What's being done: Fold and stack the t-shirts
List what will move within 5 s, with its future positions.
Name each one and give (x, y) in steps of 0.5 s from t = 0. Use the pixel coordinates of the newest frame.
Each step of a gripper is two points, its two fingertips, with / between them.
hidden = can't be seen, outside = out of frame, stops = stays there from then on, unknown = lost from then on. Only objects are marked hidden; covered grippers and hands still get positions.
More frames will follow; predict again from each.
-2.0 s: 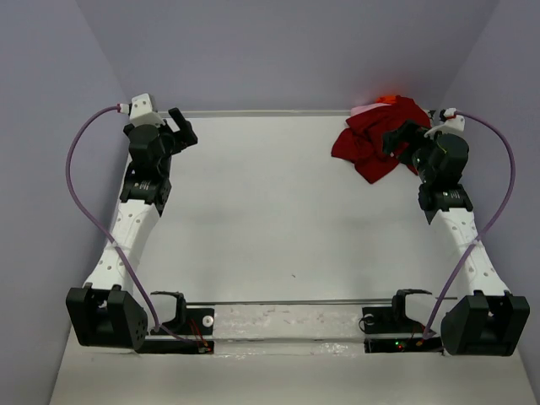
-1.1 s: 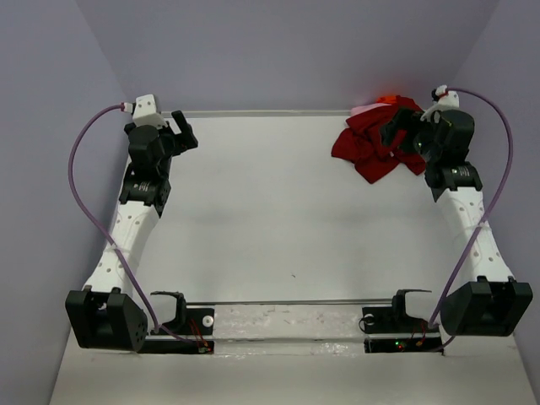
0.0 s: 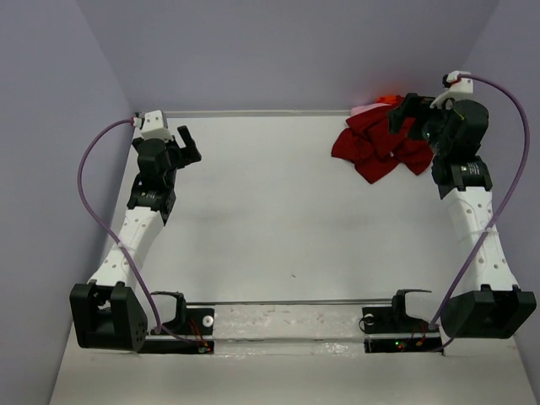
robot's left gripper: (164, 147)/(193, 140) (164, 145)/(193, 139) (161, 145)/(190, 139) (156, 138)/(186, 131) (151, 136)/(182, 129) (158, 140)/(187, 131) (157, 130)/(186, 123) (147, 126)/(179, 118) (148, 129)/(178, 120) (142, 136)/(172, 125) (142, 139)/(173, 128)
robot's right gripper: (389, 110)/(420, 112) (401, 103)/(432, 111) (397, 112)/(426, 121) (383, 132)/(408, 145) (386, 123)/(411, 135) (402, 102)/(433, 110) (381, 134)/(404, 145) (382, 125)/(403, 137) (378, 128)/(398, 141) (389, 130)/(408, 141) (402, 135)/(402, 135)

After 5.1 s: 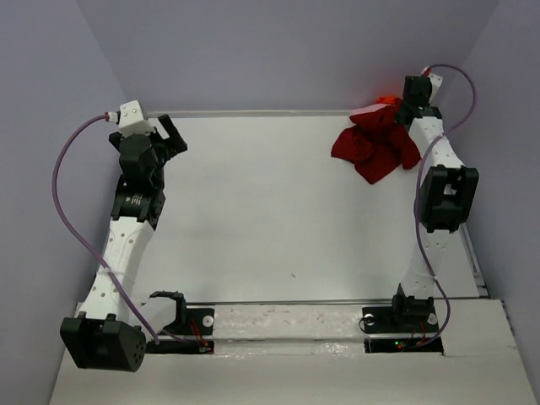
dark red t-shirt: (379, 142) (426, 59) (403, 84) (398, 92) (400, 102) (401, 108) (400, 103) (356, 108) (293, 139) (301, 160) (272, 190)
robot's left gripper: (145, 138)/(175, 128) (164, 123)/(194, 117) (164, 100)/(195, 97) (158, 107)/(188, 102) (157, 119)/(186, 112) (161, 126)/(185, 119) (163, 128)/(187, 121) (159, 128)/(187, 119) (136, 129)/(165, 115) (137, 125)/(168, 114) (140, 127)/(170, 115)
robot's right gripper: (409, 120)/(409, 120) outside (427, 32)/(427, 32) (429, 60)/(429, 60) (433, 58)/(433, 58) (429, 60)/(429, 60) (426, 61)/(426, 61) (362, 36)/(362, 36) (319, 114)/(319, 114) (305, 132)/(305, 132) (283, 149)/(283, 149)

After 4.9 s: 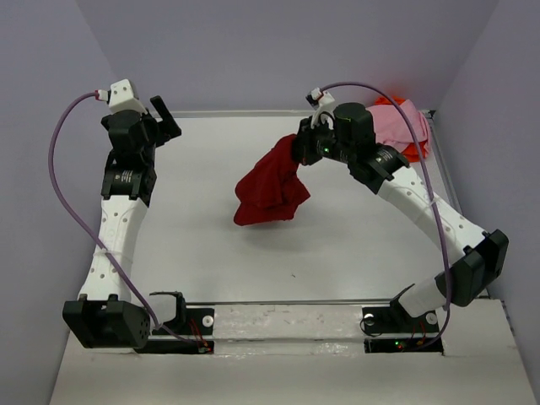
dark red t-shirt: (272, 186) (274, 201) (272, 217) (271, 217) (271, 217) (270, 214) (265, 200) (283, 204) (290, 205) (292, 205) (303, 201)
robot's left gripper: (140, 127)/(170, 115) (141, 129)/(171, 118) (148, 134)/(177, 124) (169, 153)/(195, 144) (173, 199)/(194, 183) (178, 201)/(199, 185) (196, 197)/(216, 185) (186, 171)/(207, 159) (192, 189)/(213, 178) stops
robot's right gripper: (283, 148)/(283, 148) (268, 171)/(268, 171) (264, 189)/(286, 176) (277, 169)/(299, 153) (247, 228)/(261, 204) (265, 210)/(265, 210) (256, 155)/(256, 155) (296, 157)/(296, 157) (297, 157)/(319, 160) (266, 174)/(282, 158) (288, 187)/(288, 187)

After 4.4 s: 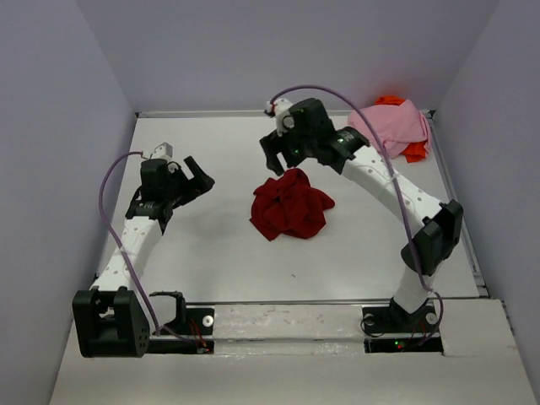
dark red t-shirt: (290, 205) (301, 201) (312, 198) (323, 194) (330, 200) stops
robot's left gripper: (191, 192)/(212, 181) (187, 190)/(209, 179) (213, 187)/(234, 179) (228, 200)/(246, 190) (267, 172)/(284, 167) (292, 173)/(308, 171) (300, 168)/(304, 167) (299, 167)/(311, 167) (295, 167)/(309, 169) (300, 168)/(311, 171) (304, 169)/(304, 169)
robot's right gripper: (271, 164)/(290, 149) (286, 189)/(287, 188) (288, 139)/(288, 139) (363, 149)/(364, 149) (362, 176)/(362, 176) (362, 180)/(362, 180) (361, 180)/(362, 180) (360, 181)/(360, 181) (360, 180)/(360, 180) stops

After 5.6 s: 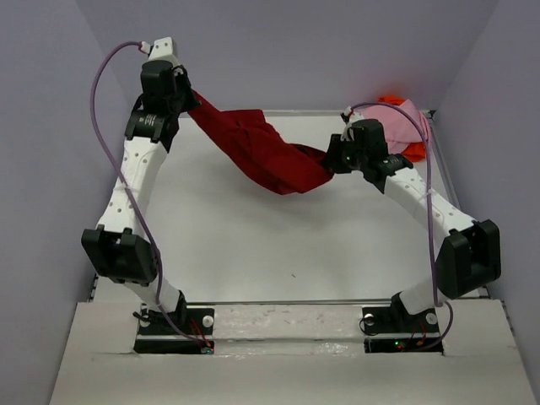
dark red t-shirt: (260, 149) (264, 191) (262, 192) (259, 194) (256, 195) (269, 208) (274, 207) (276, 204) (274, 203) (281, 203) (283, 179)
robot's left gripper: (194, 93)/(194, 93) (212, 170)/(212, 170) (195, 182)/(195, 182) (185, 184)/(185, 184) (170, 168)/(170, 168) (171, 169)/(171, 169) (172, 175)/(172, 175) (171, 174)/(171, 174) (167, 175)/(167, 175) (162, 178)/(162, 178) (160, 156)/(160, 156)
robot's right gripper: (322, 163)/(327, 163) (308, 182)/(331, 181) (243, 187)/(261, 177) (266, 184)/(266, 184) (325, 159)/(325, 159) (329, 227)/(354, 228) (284, 188)/(303, 182) (313, 182)/(313, 182) (332, 168)/(332, 168) (370, 178)/(370, 178) (362, 126)/(362, 126)

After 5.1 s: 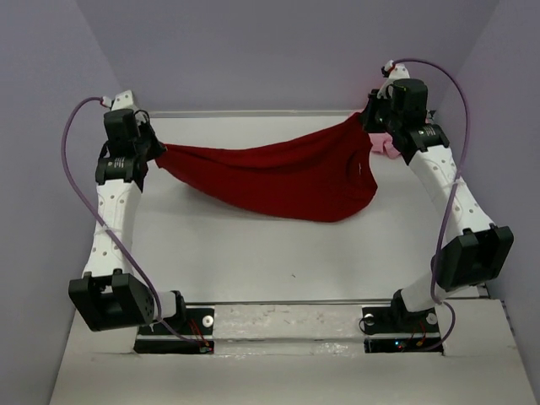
dark red t-shirt: (283, 174) (264, 192) (272, 202) (272, 202) (272, 202) (265, 171) (252, 106) (273, 102) (272, 148) (282, 199) (276, 215)
robot's left gripper: (157, 142)/(157, 142) (171, 174)/(171, 174) (179, 194)/(179, 194) (178, 194)/(178, 194) (177, 193)/(177, 193) (177, 191)/(177, 191) (153, 46)/(153, 46) (128, 27)/(128, 27) (162, 117)/(162, 117) (222, 231)/(222, 231) (199, 223)/(222, 208)
robot's right gripper: (362, 116)/(362, 116) (349, 198)/(353, 198) (337, 174)/(356, 177) (331, 173)/(346, 174) (332, 170)/(343, 169) (339, 169)/(339, 169) (366, 52)/(366, 52) (428, 10)/(428, 10) (397, 72)/(397, 72) (362, 151)/(362, 151) (360, 151)/(360, 151)

